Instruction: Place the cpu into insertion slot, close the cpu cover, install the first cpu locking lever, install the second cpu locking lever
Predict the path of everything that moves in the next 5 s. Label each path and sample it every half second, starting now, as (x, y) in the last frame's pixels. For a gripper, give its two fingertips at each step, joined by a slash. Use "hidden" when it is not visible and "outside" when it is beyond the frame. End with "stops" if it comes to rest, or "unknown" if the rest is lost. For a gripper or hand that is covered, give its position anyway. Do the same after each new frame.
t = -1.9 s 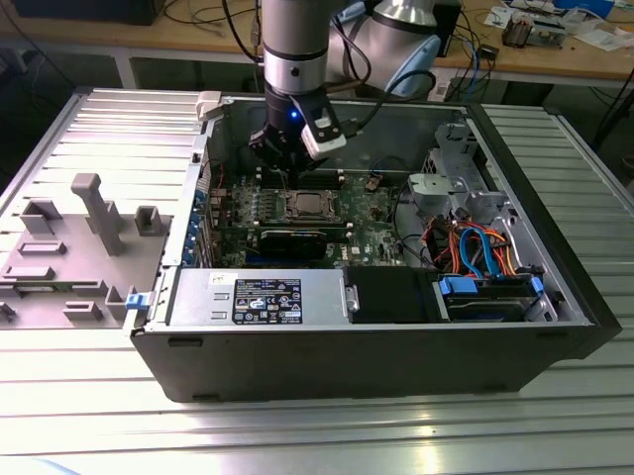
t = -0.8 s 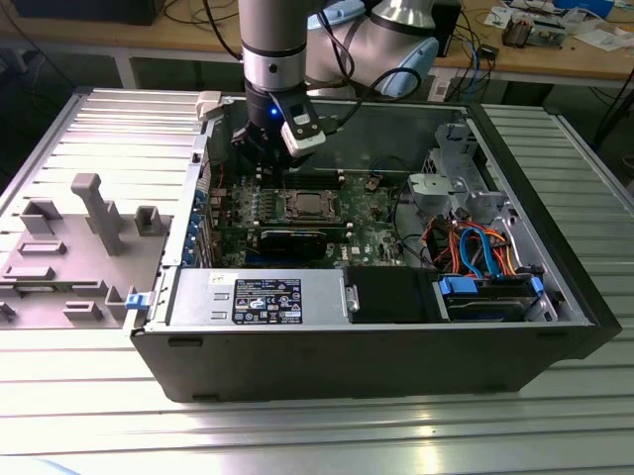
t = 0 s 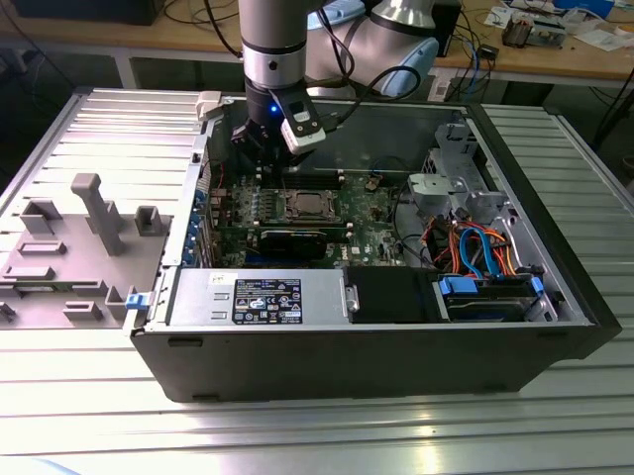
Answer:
metal CPU locking lever: (282, 178) (282, 178) (282, 178) (282, 178) (282, 178) (282, 178) (286, 179) (294, 180) (302, 182) stops
gripper: (277, 182)/(277, 182) (277, 182)/(277, 182) (276, 182)/(276, 182) (271, 176)/(271, 176) (269, 169)/(269, 169) (272, 168)/(272, 168) (277, 168)/(277, 168) (283, 168)/(283, 168) (287, 168)/(287, 168) stops

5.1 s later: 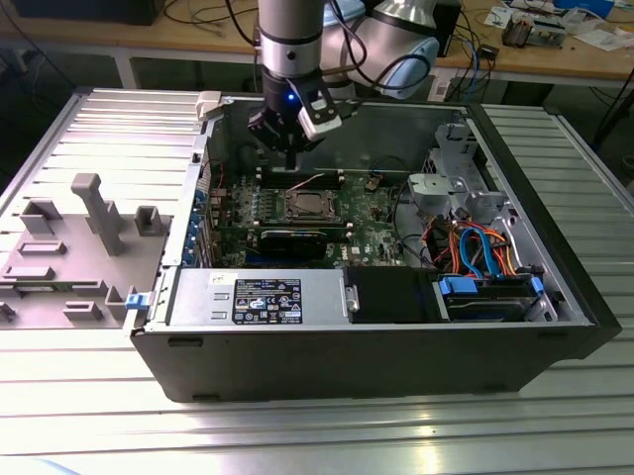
gripper: (291, 167)/(291, 167) (295, 169)/(294, 169) (301, 172)/(300, 172) (304, 174)/(304, 174) (307, 174)/(306, 174) stops

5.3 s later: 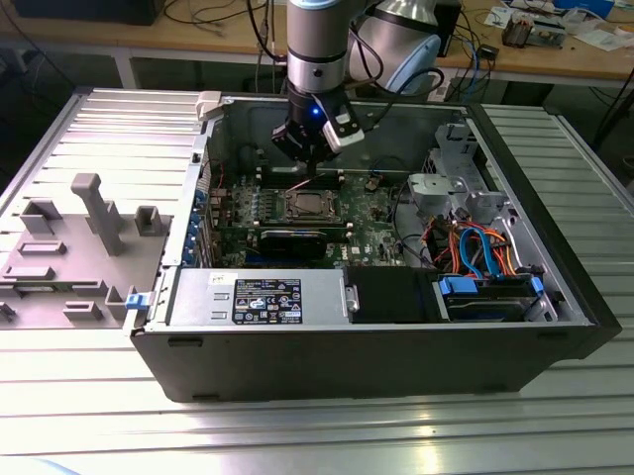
gripper: (311, 176)/(311, 176) (314, 177)/(313, 177) (315, 180)/(315, 180) (317, 182)/(317, 182) (318, 184)/(317, 184) (318, 186)/(318, 186) stops

